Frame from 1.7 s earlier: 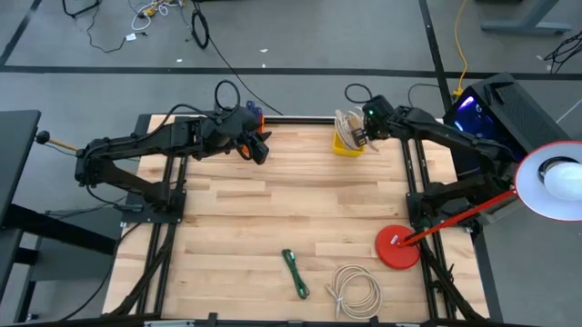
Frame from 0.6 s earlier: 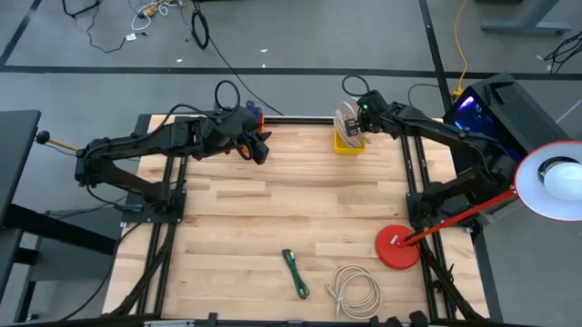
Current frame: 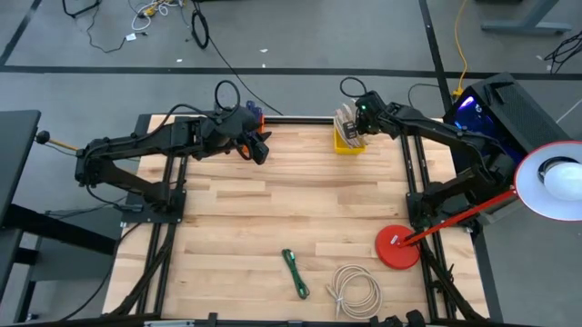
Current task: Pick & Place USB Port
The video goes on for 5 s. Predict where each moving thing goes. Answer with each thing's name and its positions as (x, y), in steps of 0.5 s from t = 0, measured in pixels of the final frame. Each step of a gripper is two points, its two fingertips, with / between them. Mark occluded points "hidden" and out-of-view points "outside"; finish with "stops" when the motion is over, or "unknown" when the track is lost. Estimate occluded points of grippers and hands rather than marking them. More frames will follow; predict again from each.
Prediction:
robot's left gripper: (262, 125)/(270, 132) (262, 125)/(270, 132) (262, 125)/(270, 132) (262, 125)/(270, 132) (262, 124)/(270, 132) (262, 124)/(270, 131) (262, 123)/(270, 131) (260, 121)/(269, 128) (260, 120)/(268, 128) (264, 128)/(272, 135) (276, 140)/(283, 147)
robot's right gripper: (358, 125)/(361, 124) (355, 125)/(360, 124) (354, 124)/(359, 122) (351, 119)/(360, 116) (347, 117)/(355, 114) (344, 117)/(351, 114) (341, 115)/(348, 112) (340, 113)/(348, 109) (317, 148)/(321, 141) (330, 195)/(334, 188) (341, 244)/(341, 236)

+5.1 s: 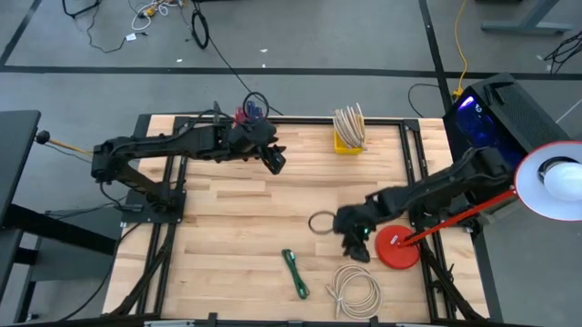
white coiled cable: (356, 292) (356, 292) (356, 292) (355, 290) (355, 289) (355, 290) (354, 290) (348, 289) (336, 266) (326, 237) (328, 189)
robot's right gripper: (344, 255)/(343, 247) (353, 290)/(353, 283) (356, 283)/(357, 276) (348, 276)/(350, 269) (357, 271)/(360, 262) (364, 275)/(367, 266) (362, 275)/(365, 267) (361, 273)/(362, 272) (350, 254)/(350, 254) (340, 228)/(340, 228) (343, 187)/(343, 187)

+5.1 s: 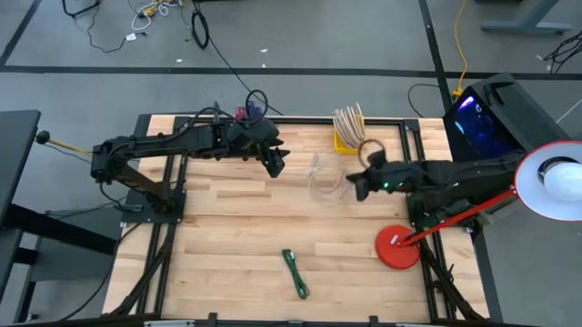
white coiled cable: (329, 178) (346, 133) (362, 103) (359, 102) (351, 110) (348, 116) (349, 119) (347, 123) (346, 124) stops
robot's right gripper: (346, 178)/(346, 178) (363, 139)/(363, 139) (375, 114)/(375, 114) (374, 111)/(374, 111) (365, 117)/(365, 117) (364, 120)/(364, 120) (368, 122)/(368, 122) (362, 126)/(362, 126) (361, 129)/(361, 129) stops

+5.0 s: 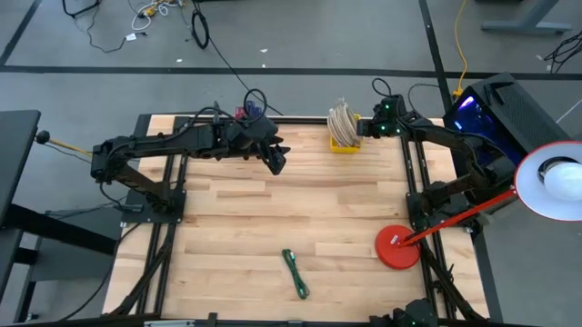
green bundled cable: (296, 273) (296, 273) (296, 273) (296, 273) (296, 273) (296, 273) (296, 273) (296, 273) (296, 273) (296, 273) (294, 259)
robot's left gripper: (283, 141)/(289, 148) (283, 141)/(289, 148) (283, 141)/(289, 148) (283, 141)/(289, 148) (283, 140)/(289, 148) (284, 144)/(290, 153) (277, 163)/(281, 173) (276, 211)/(274, 221) (285, 239)/(277, 247) (288, 248)/(280, 256) (290, 256)/(287, 260)
robot's right gripper: (357, 130)/(360, 130) (355, 129)/(361, 130) (354, 124)/(360, 125) (357, 115)/(362, 117) (370, 98)/(373, 98) (372, 119)/(372, 116) (329, 164)/(328, 160) (323, 166)/(324, 163) stops

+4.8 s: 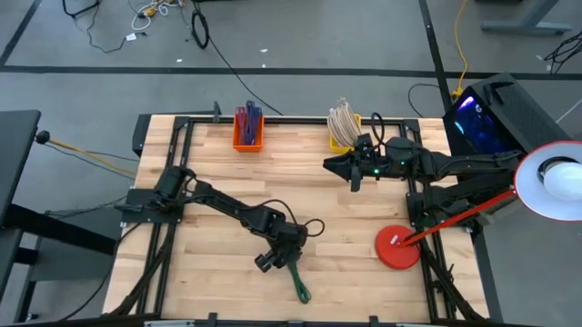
green bundled cable: (296, 277) (291, 231) (286, 184) (266, 150) (251, 122) stops
robot's left gripper: (292, 257)/(284, 264) (285, 247)/(284, 248) (270, 190)/(270, 191) (250, 129)/(250, 129) (241, 133)/(242, 133) (239, 130)/(240, 130) (245, 135)/(246, 135) (243, 136)/(249, 137) (257, 127)/(262, 128) (246, 140)/(247, 146) (206, 164)/(206, 170)
robot's right gripper: (323, 165)/(324, 162) (323, 163)/(325, 159) (324, 154)/(326, 151) (324, 158)/(325, 154) (324, 160)/(325, 156) (324, 160)/(325, 155) (324, 159)/(325, 155) (324, 159)/(325, 155) (324, 158)/(325, 154) (331, 166)/(329, 161) (349, 171)/(347, 167)

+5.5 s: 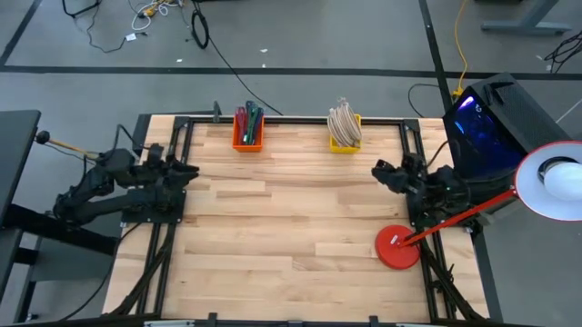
robot's left gripper: (201, 171)/(200, 176) (218, 176)/(218, 180) (222, 186)/(220, 191) (225, 189)/(222, 196) (230, 199)/(228, 205) stops
robot's right gripper: (375, 173)/(370, 171) (365, 187)/(361, 184) (356, 207)/(353, 203) (361, 206)/(357, 201) (355, 211)/(352, 207) (363, 209)/(359, 205) (400, 196)/(394, 191) stops

